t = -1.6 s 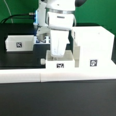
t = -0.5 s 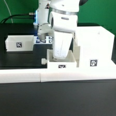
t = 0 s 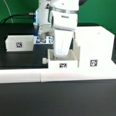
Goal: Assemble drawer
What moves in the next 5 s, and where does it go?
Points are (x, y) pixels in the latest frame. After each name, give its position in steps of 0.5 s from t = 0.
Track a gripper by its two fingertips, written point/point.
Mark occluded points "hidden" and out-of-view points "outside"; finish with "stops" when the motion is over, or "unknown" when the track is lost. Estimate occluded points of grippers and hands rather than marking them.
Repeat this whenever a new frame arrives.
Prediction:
white drawer with round knob: (62, 60) (63, 60) (63, 60) (63, 60) (63, 60) (63, 60) (62, 61) (60, 61) (56, 61) (51, 61) (50, 61)
robot gripper: (57, 59)/(57, 58) (58, 59)/(58, 58) (58, 59)/(58, 58) (58, 60)/(58, 58) (58, 60)/(58, 58) (58, 60)/(58, 58) (58, 60)/(58, 57) (53, 60)/(53, 53) (48, 61)/(48, 53) (45, 62)/(44, 54) (44, 61)/(43, 55)

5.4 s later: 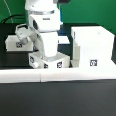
white drawer with round knob: (49, 61) (48, 61) (47, 61) (45, 60) (44, 60) (46, 59) (47, 59) (48, 59) stops
robot gripper: (44, 61)/(42, 55) (43, 60)/(42, 57) (43, 60)/(42, 58) (44, 60)/(43, 58) (46, 60)/(46, 58) (49, 59)/(49, 58) (50, 58)/(50, 57) (50, 59)/(50, 57) (48, 60)/(48, 56) (46, 61)/(46, 56) (46, 62)/(46, 56)

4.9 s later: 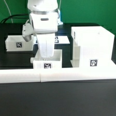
white drawer with round knob: (48, 60) (48, 60) (48, 60) (48, 60) (48, 60) (47, 59) (55, 59) (57, 59) (57, 58) (62, 58) (62, 58)
robot gripper: (46, 61)/(46, 56) (46, 62)/(46, 55) (46, 63)/(46, 54) (45, 62)/(46, 55) (44, 61)/(45, 57) (44, 59)/(45, 58) (48, 59)/(48, 57) (50, 59)/(50, 57) (51, 59)/(51, 57) (55, 58)/(55, 57) (56, 58)/(56, 57)

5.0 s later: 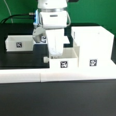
white drawer with round knob: (62, 58) (63, 58) (63, 59) (63, 59) (63, 59) (63, 59) (65, 58) (67, 59) (68, 59) stops
robot gripper: (56, 58)/(56, 57) (56, 59)/(56, 57) (55, 59)/(55, 58) (56, 59)/(55, 58) (55, 59)/(55, 58) (56, 59)/(56, 58) (58, 58)/(57, 57) (59, 59)/(59, 58) (60, 60)/(59, 58) (59, 59)/(58, 52) (51, 53)/(51, 46)

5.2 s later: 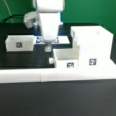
white drawer with round knob: (68, 59) (68, 59) (69, 59) (70, 59) (71, 59) (71, 59) (71, 59) (71, 59) (72, 59) (72, 60) (78, 59)
robot gripper: (48, 51)/(48, 43) (41, 52)/(41, 44) (43, 61)/(43, 52) (47, 63)/(48, 54) (49, 65)/(50, 56) (48, 66)/(49, 56) (51, 66)/(52, 56) (55, 66)/(56, 57) (56, 66)/(57, 56) (57, 66)/(57, 56) (61, 66)/(61, 57)

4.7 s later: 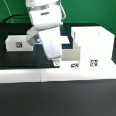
white drawer with round knob: (72, 60) (81, 59) (81, 59) (84, 59) (87, 59) stops
robot gripper: (57, 65)/(57, 56) (64, 66)/(64, 57) (56, 65)/(57, 55) (61, 64)/(61, 55) (61, 64)/(61, 55) (53, 61)/(55, 53) (50, 58)/(54, 50) (40, 53)/(49, 46) (36, 50)/(50, 44) (32, 46)/(50, 42) (28, 42)/(48, 39)

